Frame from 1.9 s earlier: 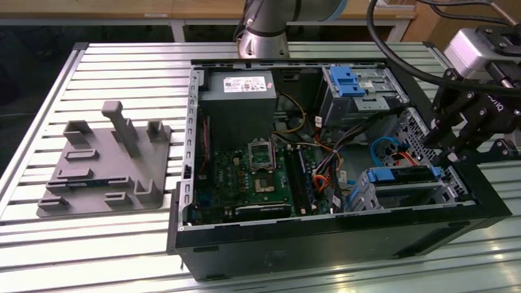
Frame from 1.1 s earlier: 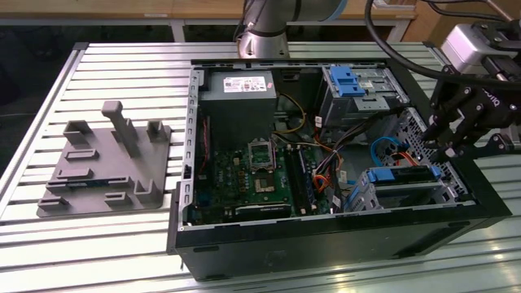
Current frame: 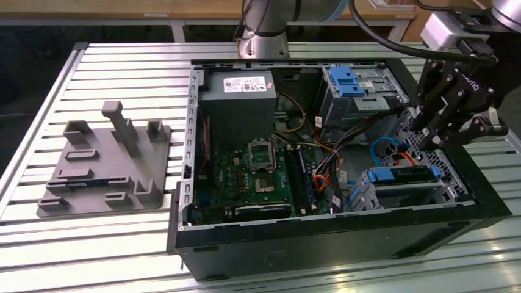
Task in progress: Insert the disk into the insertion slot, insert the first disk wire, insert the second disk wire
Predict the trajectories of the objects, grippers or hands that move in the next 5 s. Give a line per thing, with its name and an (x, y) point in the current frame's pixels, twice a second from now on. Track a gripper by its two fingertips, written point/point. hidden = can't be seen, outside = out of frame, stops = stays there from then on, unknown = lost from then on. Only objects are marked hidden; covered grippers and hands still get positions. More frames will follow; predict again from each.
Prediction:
gripper: (412, 133)/(422, 150) (409, 136)/(419, 153) (405, 138)/(416, 155) (400, 140)/(411, 157) (398, 141)/(409, 157) (398, 141)/(409, 158) (397, 142)/(409, 159) (398, 142)/(410, 159) (400, 144)/(408, 157) stops

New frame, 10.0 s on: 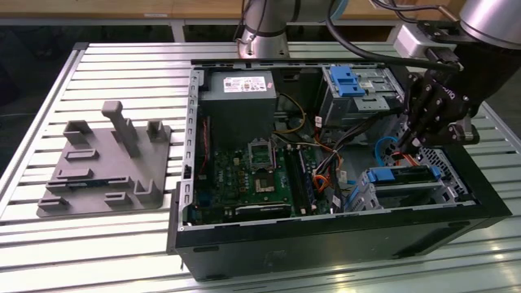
gripper: (403, 150)/(404, 153) (403, 151)/(405, 154) (403, 151)/(405, 155) (406, 154)/(408, 157) (407, 157)/(408, 160) stops

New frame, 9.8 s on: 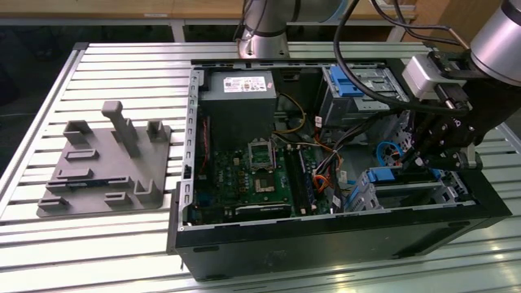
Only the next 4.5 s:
gripper: (406, 167)/(407, 170) (405, 167)/(407, 171) (405, 168)/(407, 171) (405, 169)/(406, 172) (404, 170)/(406, 174) (404, 171)/(406, 175) (405, 167)/(408, 175) (408, 160)/(414, 171) (415, 150)/(421, 162) (423, 139)/(427, 146)

